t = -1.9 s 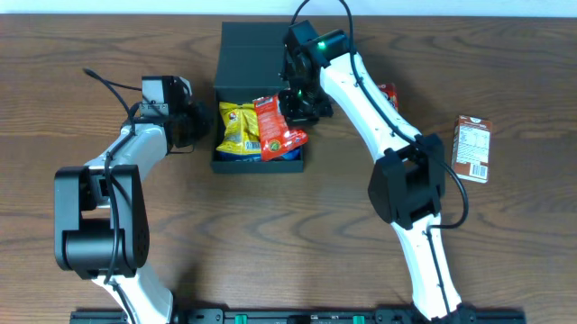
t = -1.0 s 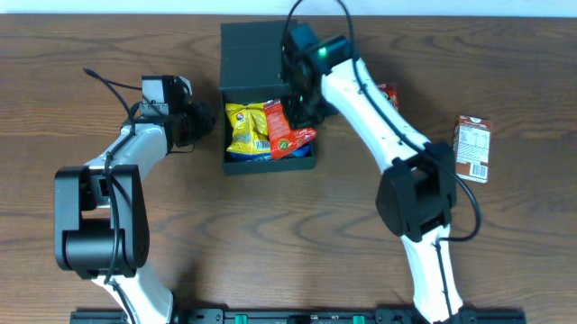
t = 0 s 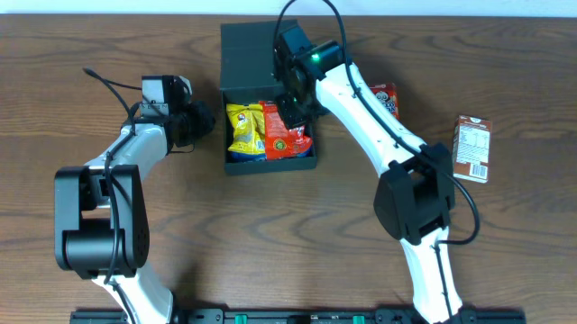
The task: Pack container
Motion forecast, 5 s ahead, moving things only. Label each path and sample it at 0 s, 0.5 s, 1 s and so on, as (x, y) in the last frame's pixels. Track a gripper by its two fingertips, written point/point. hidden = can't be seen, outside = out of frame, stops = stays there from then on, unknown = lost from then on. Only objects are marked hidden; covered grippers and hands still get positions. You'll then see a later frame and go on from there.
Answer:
robot's right gripper: (294, 122)/(294, 122) (280, 142)/(280, 142) (275, 128)/(275, 128) (257, 132)/(257, 132) (253, 141)/(253, 141) (290, 68)/(290, 68) (435, 106)/(435, 106) (502, 151)/(502, 151) (474, 160)/(514, 177) (457, 142)/(500, 153) (454, 149)/(491, 158)

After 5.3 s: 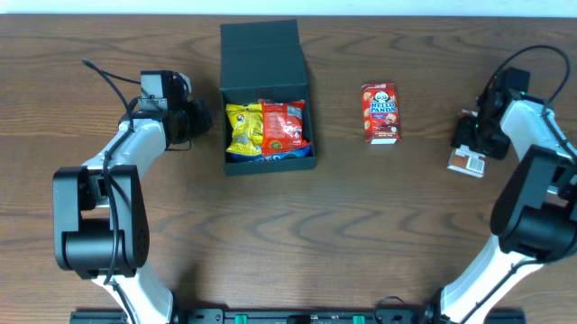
brown carton with white label: (472, 143) (440, 57) (303, 87) (291, 124) (290, 123) (290, 123) (287, 126) stops
robot's left gripper: (208, 119)/(209, 119) (199, 118)/(200, 118) (190, 124)/(191, 123) stops
robot's right gripper: (456, 142)/(482, 149) (421, 59)/(444, 61) (283, 107)/(304, 103) (279, 128)/(306, 129) (260, 80)/(293, 78) (291, 116)/(291, 116) (291, 131)/(291, 131) (340, 89)/(382, 83) (362, 121)/(402, 115) (363, 118)/(401, 118) (364, 122)/(393, 123)

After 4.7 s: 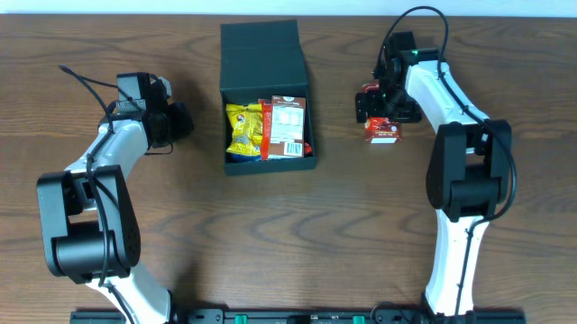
red Hello Panda box: (380, 113) (381, 118) (323, 74) (249, 104) (245, 125) (251, 122) stops
robot's left gripper: (190, 123)/(190, 122) (190, 123)/(190, 122) (190, 122)/(190, 122) (188, 123)/(188, 122) (186, 123)/(187, 123) (186, 123)/(187, 123) (186, 123)/(187, 122) (186, 123)/(187, 122) (188, 113)/(188, 113) (216, 114)/(217, 114) (220, 115)/(221, 115)
robot's right gripper: (359, 120)/(397, 121) (366, 126)/(393, 127) (297, 88)/(327, 83) (232, 117)/(263, 113) (229, 133)/(260, 132) (226, 112)/(269, 107) (240, 101)/(240, 101) (241, 128)/(241, 128) (296, 58)/(296, 58) (323, 110)/(323, 110) (316, 139)/(316, 139)

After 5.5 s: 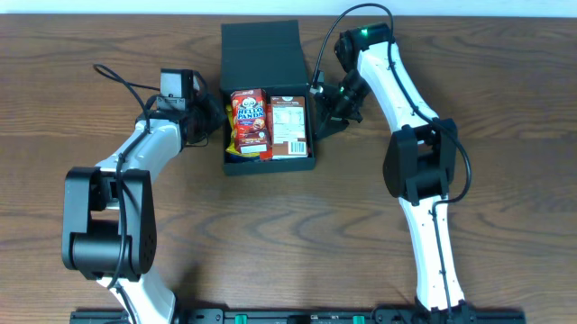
dark green lidded box: (267, 98) (273, 99) (281, 101) (281, 101) (281, 101) (275, 102) (275, 107) (277, 115) stops
red snack bag: (283, 130) (288, 132) (297, 132) (297, 132) (296, 133) (291, 134) (291, 139) (292, 149) stops
yellow snack bag: (245, 129) (251, 131) (260, 133) (260, 133) (259, 133) (253, 135) (253, 140) (254, 148) stops
blue Oreo pack: (270, 152) (275, 153) (285, 155) (285, 155) (284, 155) (277, 157) (276, 162) (278, 172) stops
brown carton with white label: (288, 127) (295, 129) (305, 130) (305, 130) (304, 130) (299, 132) (299, 138) (301, 147) stops
red Hello Panda box: (251, 121) (257, 123) (266, 123) (266, 123) (265, 124) (259, 125) (259, 131) (261, 140) stops
robot's left gripper: (221, 116)/(221, 115) (229, 117)/(229, 117) (236, 119)/(237, 119) (237, 119)/(237, 119) (224, 112)/(224, 112) (228, 126)/(229, 125) (232, 135)/(233, 134) (233, 150)/(234, 150) (206, 98)/(207, 97) (215, 87)/(216, 86) (234, 88)/(234, 87)
robot's right gripper: (315, 139)/(315, 139) (322, 140)/(322, 140) (382, 102)/(382, 102) (369, 126)/(369, 126) (332, 117)/(332, 117) (318, 138)/(318, 138) (320, 146)/(320, 146) (321, 155)/(321, 155) (332, 103)/(332, 103) (345, 79)/(345, 79) (329, 91)/(329, 91)

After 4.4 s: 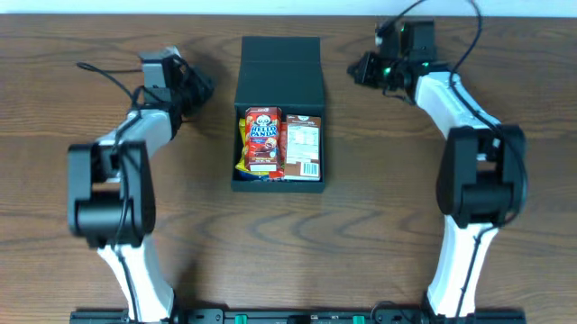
dark green lidded box: (279, 115) (279, 115) (279, 115) (280, 100) (283, 96) (283, 101) (281, 117) (278, 151) stops
robot's left gripper: (212, 82)/(213, 82) (232, 85)/(232, 84) (241, 89)/(241, 89) (247, 78)/(247, 78) (253, 44)/(254, 44) (261, 24)/(261, 24) (263, 26)/(263, 26) (262, 21)/(262, 21) (255, 32)/(256, 28) (240, 48)/(247, 44) (267, 83)/(278, 88)
robot's right gripper: (347, 73)/(347, 73) (333, 90)/(333, 90) (317, 88)/(317, 88) (309, 84)/(309, 84) (307, 67)/(307, 67) (303, 67)/(303, 67) (292, 72)/(292, 72) (294, 70)/(294, 70) (349, 40)/(349, 40) (381, 50)/(381, 50) (403, 101)/(403, 101)

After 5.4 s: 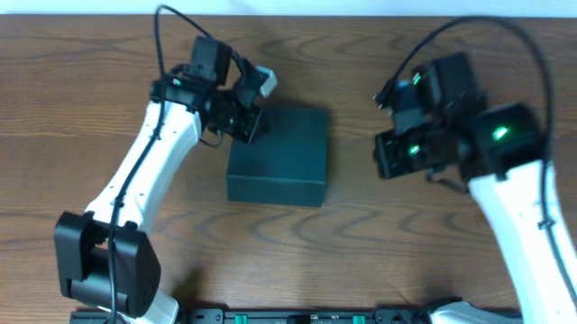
robot's left gripper: (269, 132)/(269, 132) (278, 156)/(278, 156) (285, 161)/(285, 162) (285, 161)/(285, 161) (265, 141)/(266, 142) (173, 108)/(174, 108) (176, 113)/(182, 114) (145, 111)/(186, 115) (129, 117)/(173, 119) (98, 180)/(158, 185) (126, 214)/(178, 216)
robot's right gripper: (370, 158)/(370, 158) (321, 205)/(321, 205) (303, 206)/(303, 206) (286, 197)/(286, 197) (289, 186)/(289, 186) (388, 161)/(388, 161) (380, 164)/(386, 163) (372, 159)/(406, 158) (392, 149)/(432, 155) stops

